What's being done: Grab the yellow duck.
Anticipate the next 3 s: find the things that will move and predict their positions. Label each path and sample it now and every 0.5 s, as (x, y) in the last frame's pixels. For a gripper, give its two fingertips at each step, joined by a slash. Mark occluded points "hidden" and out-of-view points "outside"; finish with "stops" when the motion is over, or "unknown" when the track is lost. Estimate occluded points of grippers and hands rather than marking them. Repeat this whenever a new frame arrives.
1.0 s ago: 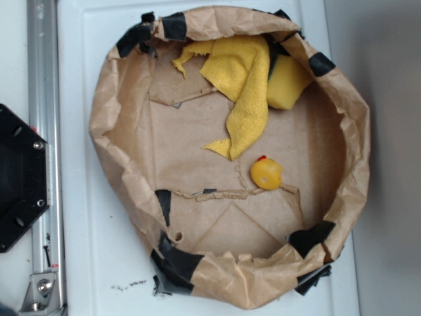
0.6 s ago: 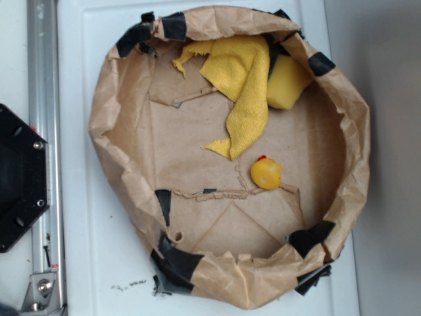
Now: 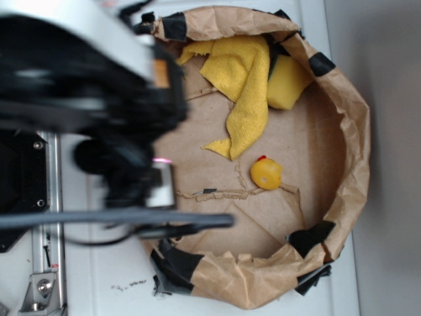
yellow rubber duck: (266, 173) (266, 173) (266, 173) hidden hidden (271, 162) (275, 151)
black robot gripper: (99, 135)/(161, 135) (219, 137)/(273, 137) (241, 144)/(288, 148) (250, 151)/(292, 159) (253, 158)/(291, 172) (258, 157)/(285, 167) (262, 145)/(289, 155)

